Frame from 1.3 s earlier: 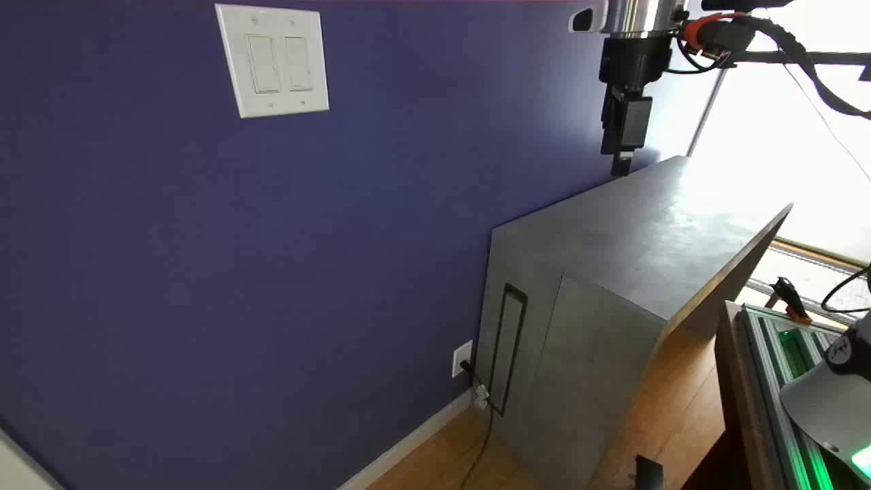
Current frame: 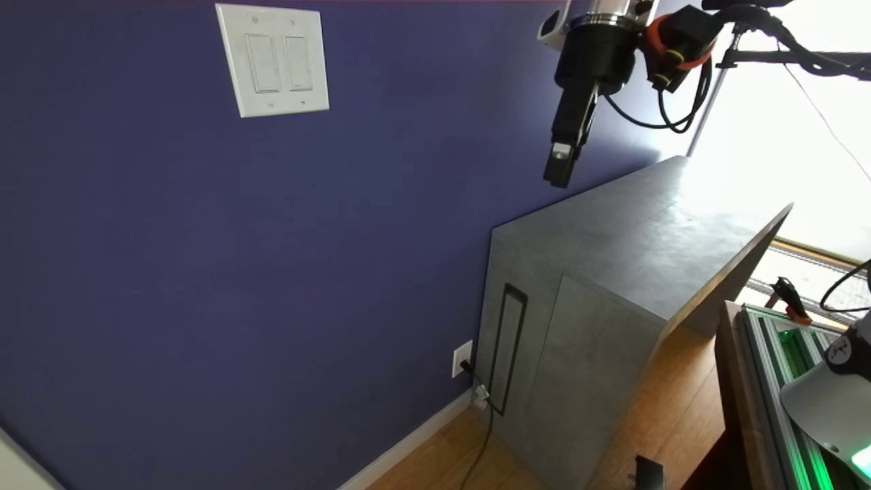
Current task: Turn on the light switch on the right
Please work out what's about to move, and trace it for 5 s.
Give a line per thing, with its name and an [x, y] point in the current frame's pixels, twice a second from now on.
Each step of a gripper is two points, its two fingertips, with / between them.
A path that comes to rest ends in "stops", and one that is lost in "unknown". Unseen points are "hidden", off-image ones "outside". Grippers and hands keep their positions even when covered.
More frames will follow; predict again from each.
gripper: [559, 187]/[553, 184] [502, 196]/[483, 176] [430, 157]/[424, 148] [376, 99]/[376, 98] [375, 99]/[375, 98] [349, 103]/[348, 102] [320, 99]/[320, 98] [314, 93]/[313, 92] [314, 85]/[314, 85] stops

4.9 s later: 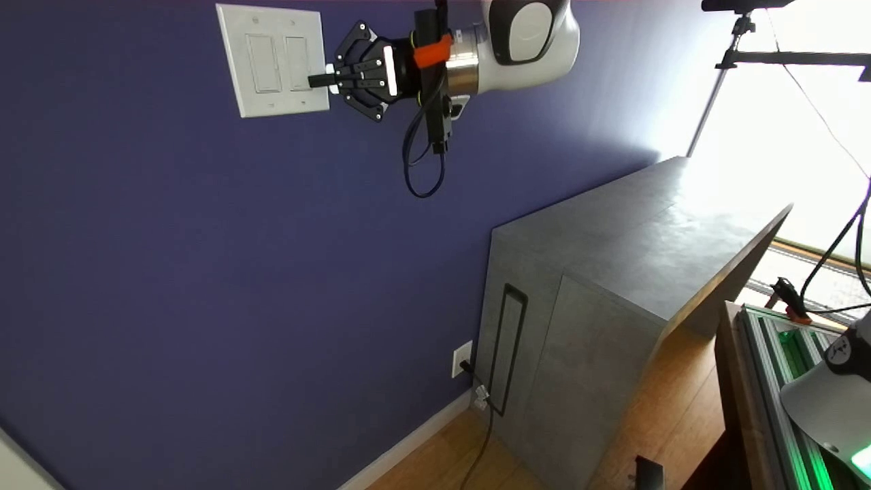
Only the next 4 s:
gripper: [309, 85]/[309, 84] [309, 84]/[309, 83] [309, 77]/[309, 76] [307, 68]/[307, 67] [307, 66]/[307, 65] [319, 78]/[319, 77] [363, 125]/[341, 96] [432, 134]/[392, 100] [501, 110]/[466, 96]

